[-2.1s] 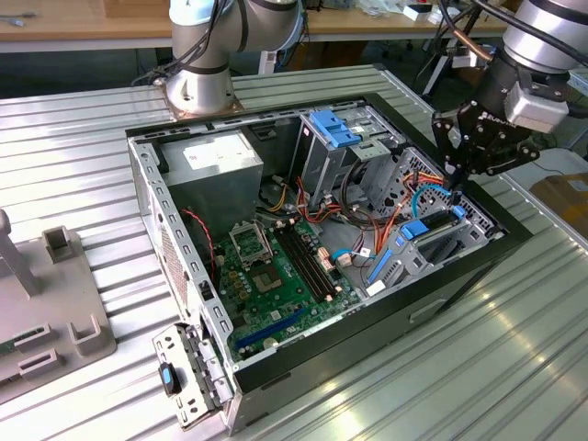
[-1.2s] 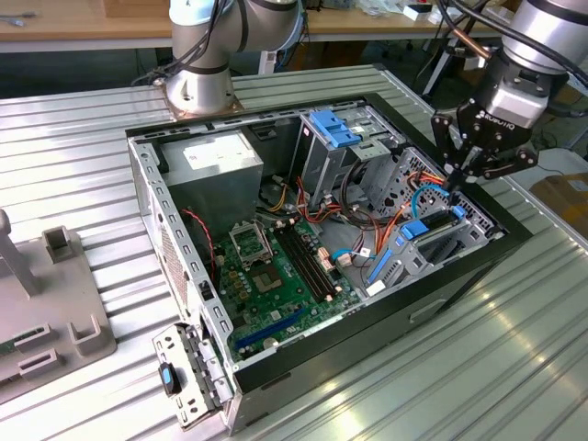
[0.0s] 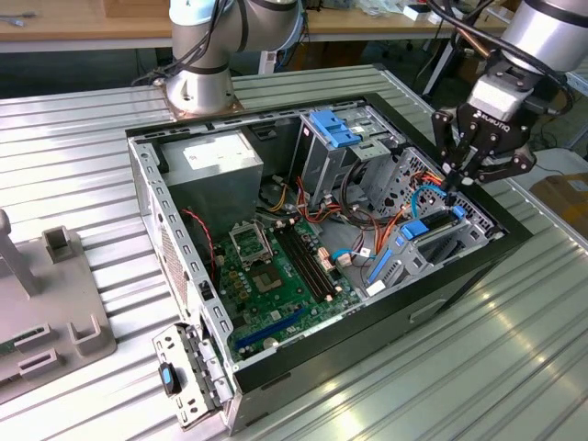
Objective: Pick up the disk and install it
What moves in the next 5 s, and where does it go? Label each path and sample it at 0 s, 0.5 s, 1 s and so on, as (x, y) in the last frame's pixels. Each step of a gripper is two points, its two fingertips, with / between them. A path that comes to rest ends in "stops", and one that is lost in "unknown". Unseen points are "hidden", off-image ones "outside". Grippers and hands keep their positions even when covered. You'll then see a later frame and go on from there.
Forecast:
blue SATA cable: (422, 195) (421, 193) (421, 193) (421, 194) (421, 194) (421, 197) (421, 199) (421, 201) (421, 203) stops
gripper: (448, 186)/(452, 189) (442, 180)/(446, 183) (442, 182)/(445, 185) (442, 183)/(445, 186) (442, 182)/(445, 185) (444, 185)/(446, 189) (441, 189)/(444, 192) (445, 194)/(448, 198) (444, 196)/(447, 200) (441, 201)/(444, 205) (442, 204)/(445, 207)

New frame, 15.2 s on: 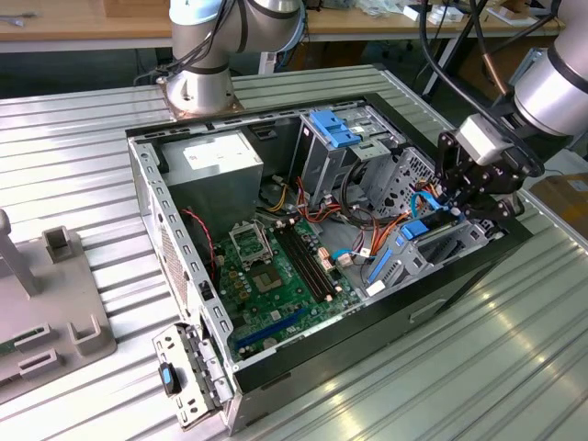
gripper: (437, 208)/(440, 212) (437, 204)/(443, 212) (441, 201)/(447, 209) (443, 199)/(449, 207) (444, 196)/(451, 204) (445, 195)/(451, 203) (447, 194)/(454, 202) (449, 193)/(456, 201) (456, 191)/(464, 198) stops

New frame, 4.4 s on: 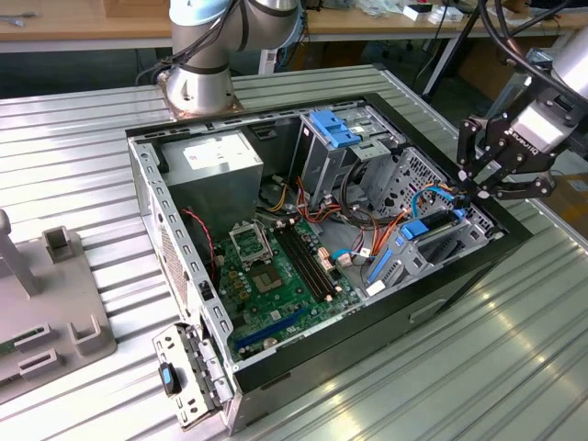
gripper: (458, 191)/(466, 198) (459, 189)/(467, 196) (460, 190)/(468, 197) (459, 192)/(467, 198) (460, 193)/(469, 199) (464, 195)/(472, 201) (466, 197)/(475, 202) stops

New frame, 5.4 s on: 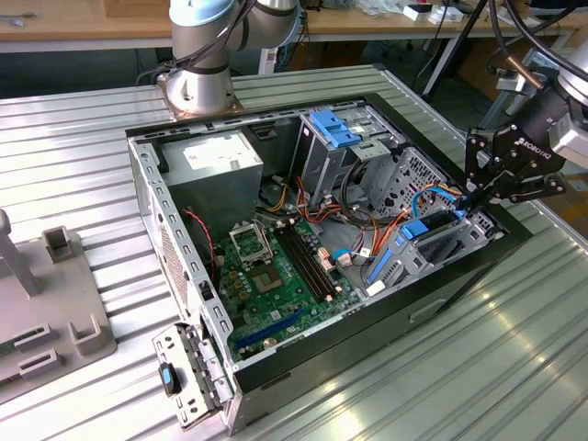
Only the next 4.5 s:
blue SATA cable: (424, 198) (424, 198) (424, 198) (424, 198) (425, 198) (425, 198) (425, 198) (423, 199) (418, 202) (414, 206)
gripper: (466, 200)/(475, 205) (466, 200)/(474, 205) (468, 202)/(472, 204) (468, 201)/(472, 204) (472, 197)/(476, 199) (474, 195)/(478, 197) (474, 195)/(478, 197) (466, 198)/(470, 200) (458, 201)/(462, 203) (448, 205)/(452, 207)

